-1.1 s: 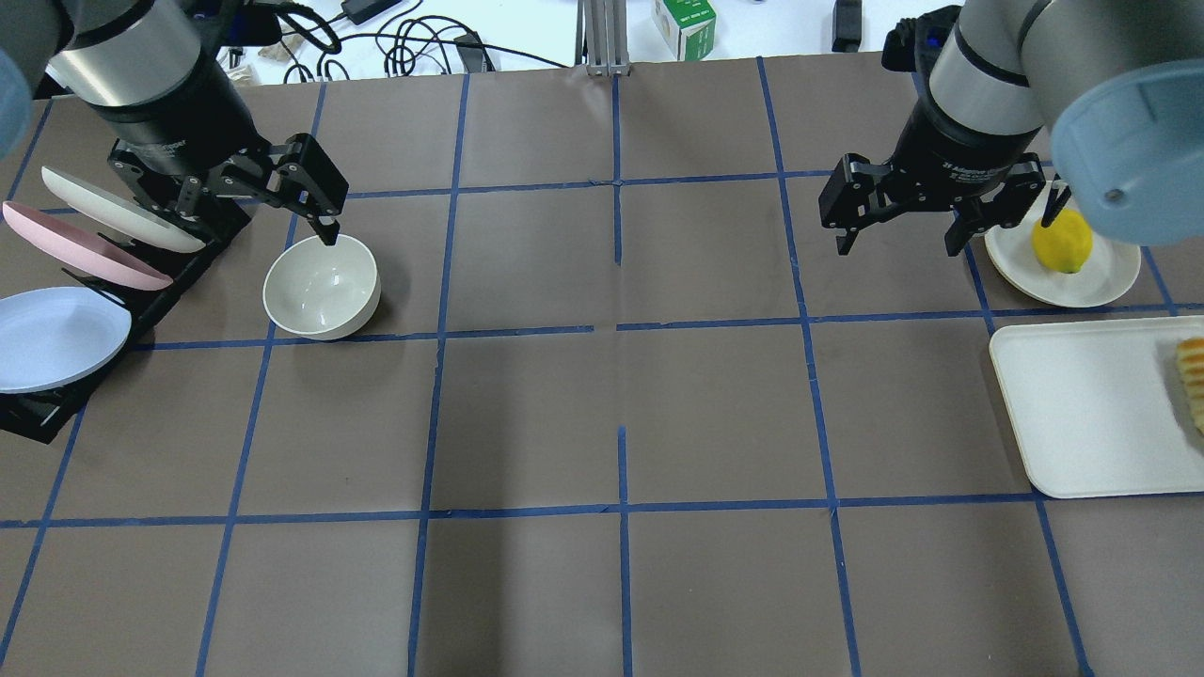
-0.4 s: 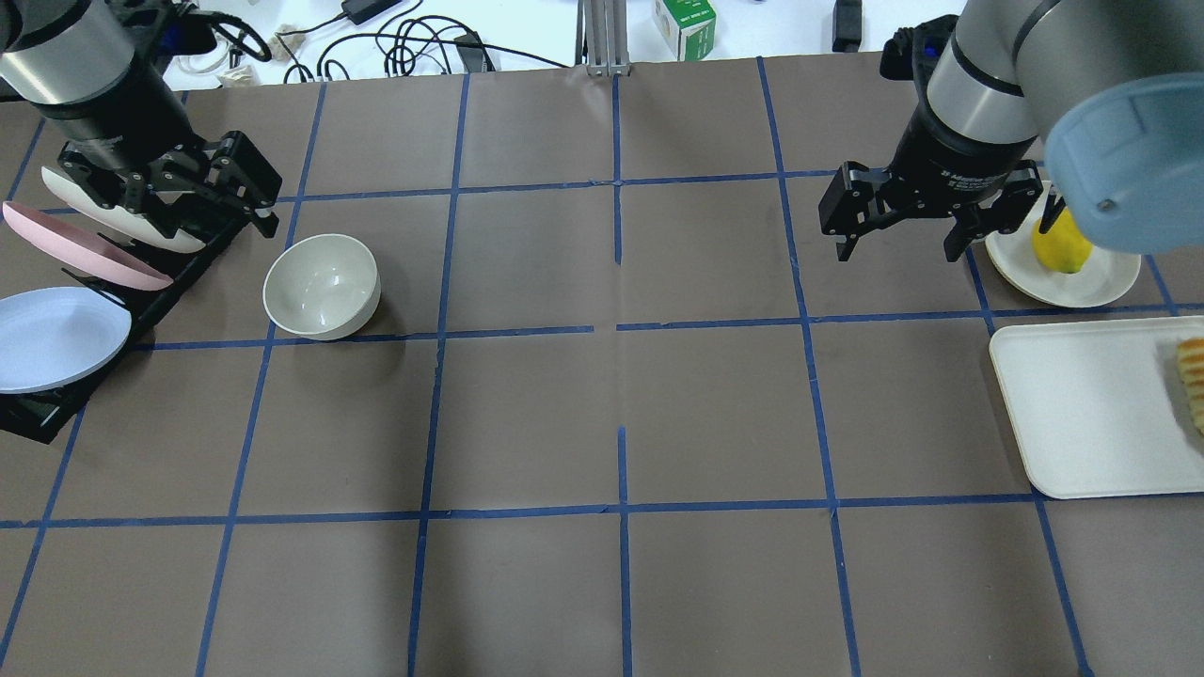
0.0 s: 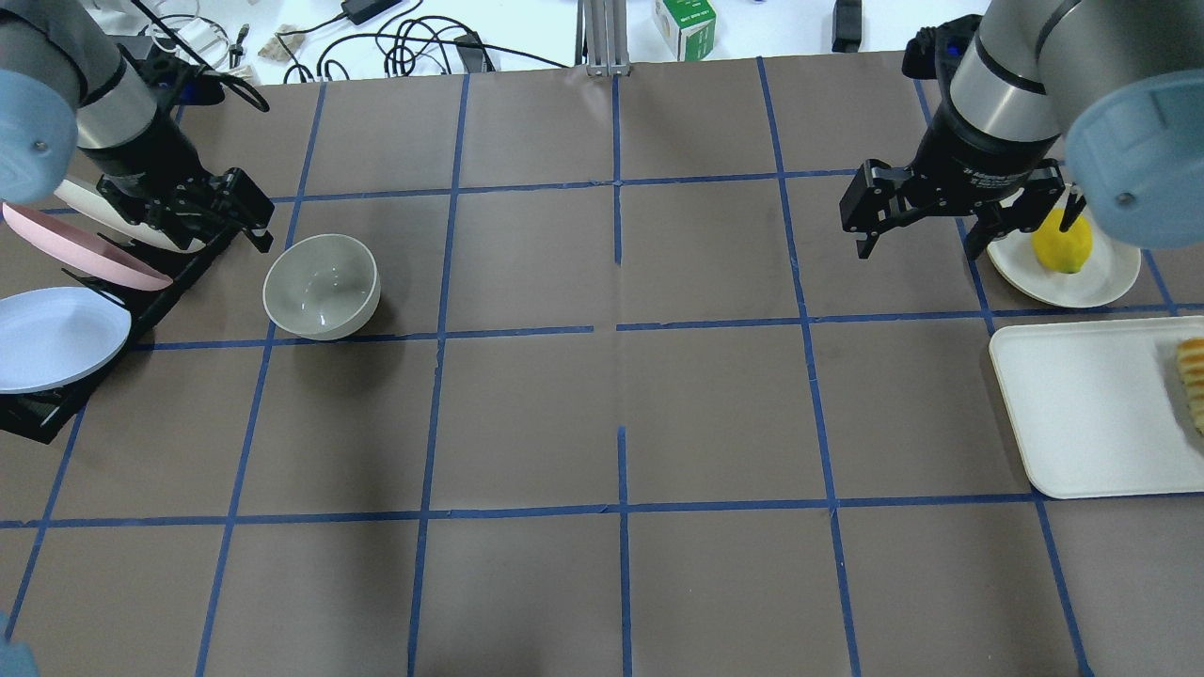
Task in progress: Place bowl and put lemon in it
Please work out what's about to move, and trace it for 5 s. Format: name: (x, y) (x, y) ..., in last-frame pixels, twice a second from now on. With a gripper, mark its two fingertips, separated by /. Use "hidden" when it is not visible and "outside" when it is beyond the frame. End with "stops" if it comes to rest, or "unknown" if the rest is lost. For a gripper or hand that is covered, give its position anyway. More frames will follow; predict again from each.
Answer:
white bowl: (322, 288) (322, 288) (322, 288) (322, 288) (334, 279) (436, 266) (581, 288) (620, 315) stops
yellow lemon: (1061, 241) (1061, 241) (1061, 241) (1061, 241) (1062, 241) (1071, 241) (1076, 228) (1002, 217) (865, 218) (715, 247) (626, 294)
robot's left gripper: (192, 244)/(266, 246) (227, 277)/(289, 275) (250, 292)/(308, 288) (276, 295)/(296, 294) (287, 287)/(287, 287) (390, 271)/(390, 271) (539, 301)/(539, 301) (570, 326)/(570, 326) (505, 289)/(542, 282) (354, 238)/(433, 229) (258, 227)/(350, 227)
robot's right gripper: (865, 252)/(964, 253) (969, 226)/(1062, 232) (1031, 229)/(1112, 235) (1044, 233)/(1117, 230) (1035, 247)/(1101, 238) (1042, 250)/(1087, 244) (1054, 232)/(1101, 231) (971, 221)/(1021, 224) (837, 222)/(887, 226) (684, 245)/(733, 249) (592, 302)/(638, 305)

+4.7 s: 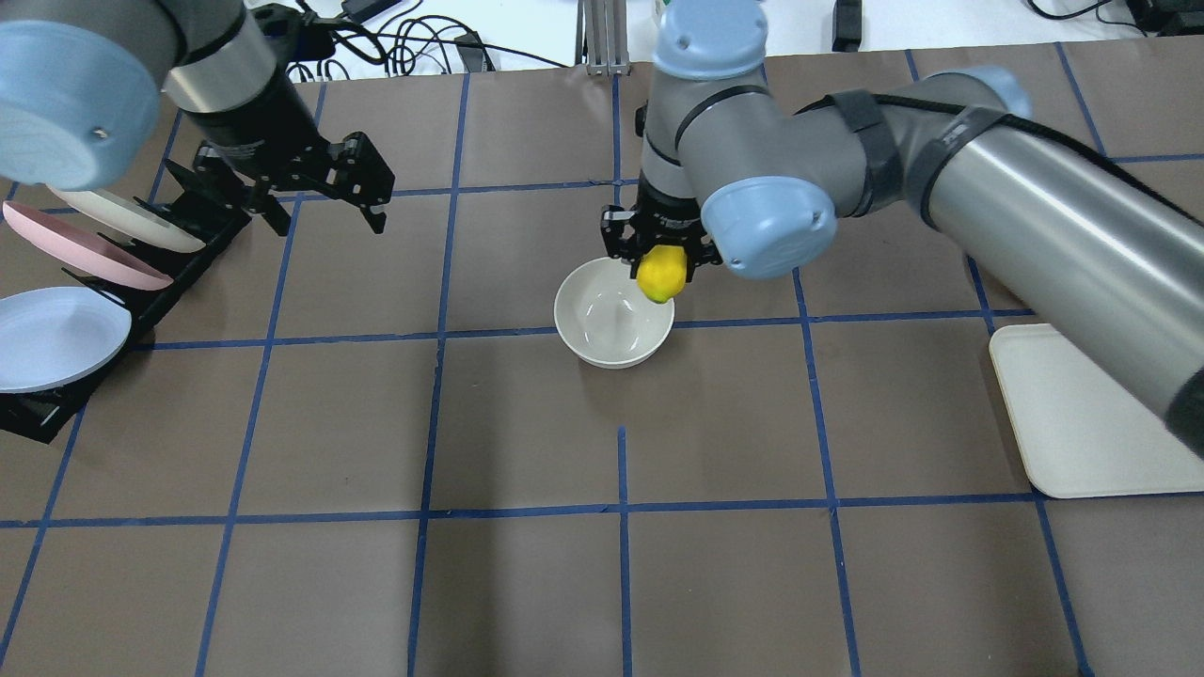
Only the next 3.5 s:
yellow lemon: (660, 271) (606, 308) (606, 319) stops
robot's left gripper: (299, 231)/(385, 227) (250, 225)/(345, 225) (252, 229)/(347, 228) (247, 231)/(342, 229) (224, 227)/(324, 228) stops
robot's right gripper: (641, 271)/(689, 275) (581, 310)/(626, 313) (589, 315)/(633, 318) (594, 326)/(636, 329) (588, 320)/(652, 324) (642, 283)/(716, 286) (759, 253)/(849, 251) (853, 249)/(954, 242)

